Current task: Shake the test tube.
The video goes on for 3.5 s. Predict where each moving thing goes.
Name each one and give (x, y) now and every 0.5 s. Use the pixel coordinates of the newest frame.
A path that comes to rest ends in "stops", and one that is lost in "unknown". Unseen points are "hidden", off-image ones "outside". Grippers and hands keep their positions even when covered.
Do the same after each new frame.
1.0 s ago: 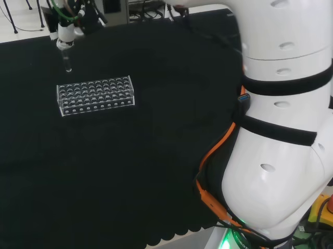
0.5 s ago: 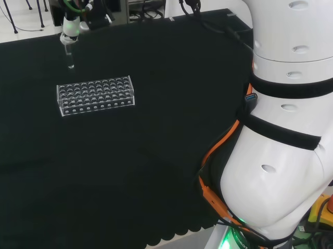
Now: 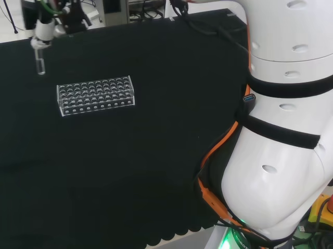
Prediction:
clear glass test tube: (40, 59) (54, 54) (111, 33) (100, 29) (60, 35) (74, 36) (124, 24) (101, 33)
robot's hand: (44, 40) (51, 39) (118, 15) (104, 15) (51, 17) (76, 19) (121, 10) (102, 17)

